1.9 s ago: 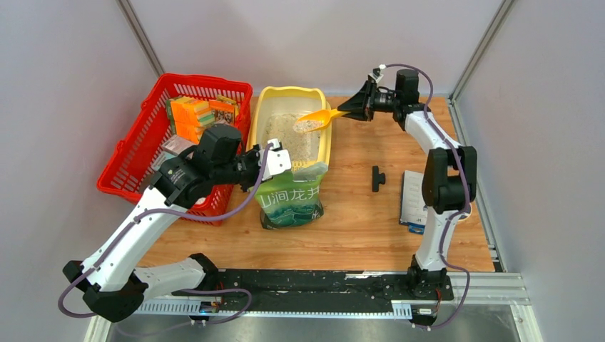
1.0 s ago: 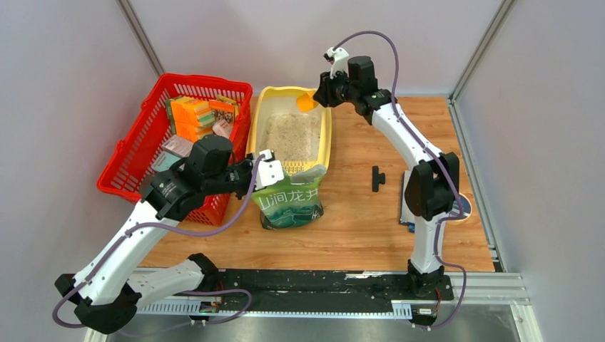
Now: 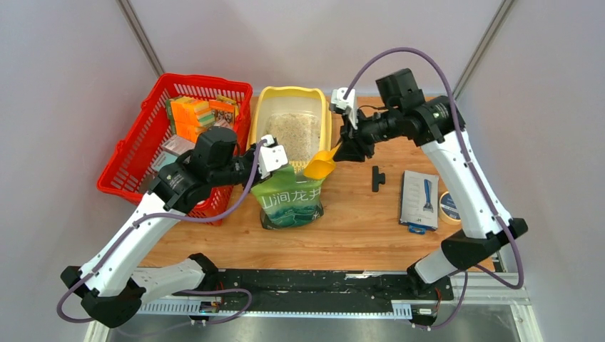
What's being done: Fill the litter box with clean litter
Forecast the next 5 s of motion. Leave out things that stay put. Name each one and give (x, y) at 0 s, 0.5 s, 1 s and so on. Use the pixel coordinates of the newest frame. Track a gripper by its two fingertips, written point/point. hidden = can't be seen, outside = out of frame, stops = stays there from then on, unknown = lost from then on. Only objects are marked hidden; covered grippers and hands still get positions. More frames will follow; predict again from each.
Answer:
orange plastic scoop: (322, 162) (310, 165) (315, 174) (314, 176) (309, 180) (305, 184) (308, 181) (313, 174) (318, 165) (322, 165) (326, 165)
robot's left gripper: (275, 170)/(275, 170) (273, 173)/(273, 173) (274, 173)/(274, 173) (277, 172)/(277, 172) (277, 172)/(277, 172) (280, 173)/(280, 173) (276, 172)/(276, 172) (271, 168)/(271, 168) (272, 166)/(272, 166) (265, 157)/(265, 157) (263, 153)/(266, 163)
robot's right gripper: (335, 158)/(336, 152) (319, 156)/(319, 150) (318, 164)/(323, 161) (314, 170)/(320, 168) (307, 179)/(313, 177) (308, 187)/(313, 187) (320, 168)/(324, 169) (330, 159)/(332, 161) (337, 155)/(338, 159) (344, 160)/(345, 164) (349, 153)/(350, 157)

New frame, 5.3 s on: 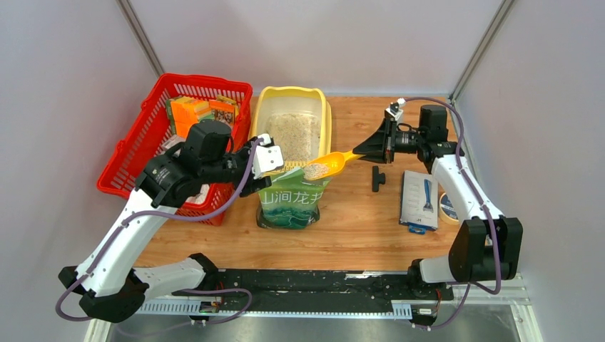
orange plastic scoop: (329, 164) (333, 152) (334, 134) (323, 114) (315, 118) (317, 136) (318, 154) (317, 172) (313, 177) (309, 182) (307, 180)
robot's left gripper: (266, 162)/(271, 183) (266, 163)/(271, 184) (263, 161)/(268, 182) (261, 164)/(266, 184) (268, 172)/(272, 192) (288, 169)/(290, 184) (285, 178)/(285, 178) stops
robot's right gripper: (353, 151)/(354, 154) (358, 143)/(359, 146) (358, 120)/(358, 124) (338, 102)/(340, 105) (324, 105)/(328, 103) (349, 109)/(353, 105) (341, 153)/(343, 148) (327, 163)/(329, 157) (314, 172)/(319, 169) (308, 180)/(314, 179) (305, 188)/(311, 187)

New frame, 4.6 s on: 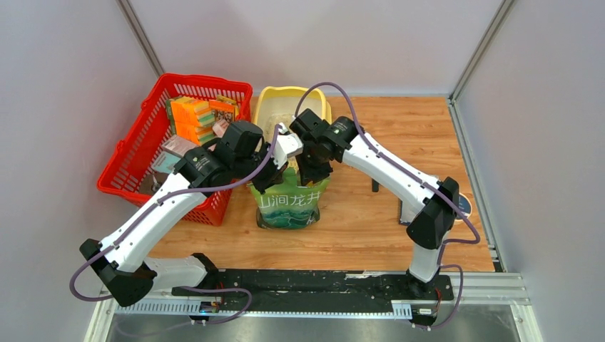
orange plastic scoop: (308, 183) (307, 179) (306, 175) (309, 174) (311, 172) (314, 171) (314, 170) (316, 167) (319, 167) (326, 155) (322, 127)
robot's right gripper: (305, 184)/(311, 182) (305, 186)/(310, 186) (319, 163)/(322, 165) (324, 161)/(326, 164) (326, 157)/(327, 160) (329, 154)/(331, 157) (329, 156)/(332, 158) (330, 151)/(333, 153) (340, 150)/(341, 153) (348, 140)/(348, 144) (341, 113)/(342, 116)

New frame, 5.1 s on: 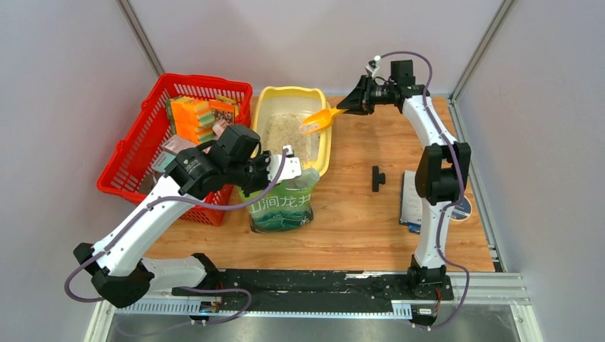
orange plastic scoop: (320, 119) (310, 120) (328, 105) (315, 167) (306, 181) (302, 185) (296, 186) (290, 191) (289, 186) (297, 178) (306, 173)
green litter bag: (281, 201) (281, 202) (281, 204) (280, 207) (280, 207) (279, 206) (277, 206) (274, 208) (271, 209) (274, 207) (279, 204)
robot's left gripper: (270, 181)/(270, 181) (268, 183)/(268, 183) (266, 186)/(266, 186) (267, 187)/(267, 187) (269, 188)/(269, 188) (272, 188)/(272, 188) (273, 190)/(273, 190) (276, 191)/(276, 191) (267, 191)/(267, 191) (265, 183)/(265, 183) (268, 178)/(268, 178)
robot's right gripper: (338, 107)/(340, 110) (316, 112)/(320, 109) (340, 102)/(344, 97) (329, 159)/(330, 153) (313, 173)/(315, 168) (302, 175)/(308, 172) (296, 185)/(302, 182) (296, 193)/(302, 192) (292, 177)/(295, 178) (306, 164)/(308, 167) (321, 159)/(321, 162)

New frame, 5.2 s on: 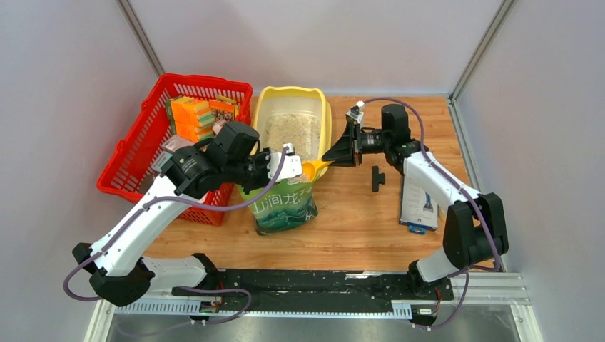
orange plastic scoop: (310, 170) (312, 170) (313, 170) (313, 170) (315, 170) (319, 167) (321, 158) (317, 136) (311, 108) (304, 100) (305, 109)
robot's right gripper: (323, 157)/(324, 160) (322, 158)/(325, 161) (323, 158)/(326, 160) (323, 156)/(326, 158) (333, 153)/(335, 156) (343, 149)/(344, 152) (343, 145)/(344, 149) (338, 123)/(338, 127) (334, 95)/(335, 97) (318, 88)/(321, 89) (317, 103)/(321, 104)

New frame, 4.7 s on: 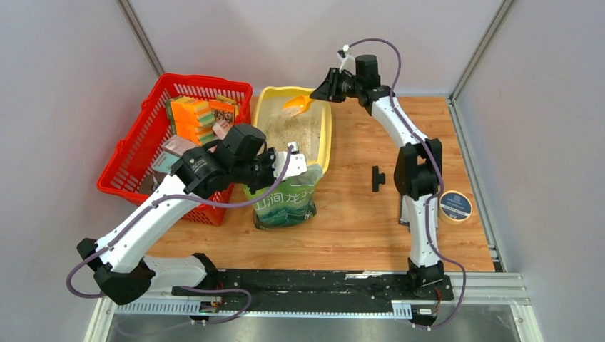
orange plastic scoop: (299, 104) (310, 113) (342, 110) (349, 159) (356, 201) (358, 197) stops
green litter bag: (285, 197) (285, 197) (285, 198) (285, 199) (285, 200) (285, 201) (285, 202) (285, 202) (289, 202) (297, 203) (298, 205)
robot's left gripper: (275, 177)/(275, 177) (275, 179)/(275, 179) (274, 181)/(274, 181) (272, 184)/(272, 184) (273, 184)/(273, 184) (273, 185)/(273, 185) (276, 189)/(276, 189) (280, 190)/(280, 190) (283, 187)/(283, 187) (292, 188)/(292, 188) (293, 188)/(293, 188)
robot's right gripper: (314, 95)/(317, 96) (324, 103)/(328, 103) (352, 106)/(357, 103) (365, 174)/(369, 173) (361, 182)/(364, 182) (363, 168)/(376, 166) (339, 172)/(353, 163) (321, 184)/(332, 180) (326, 184)/(326, 184) (330, 184)/(339, 177) (345, 219)/(351, 198)

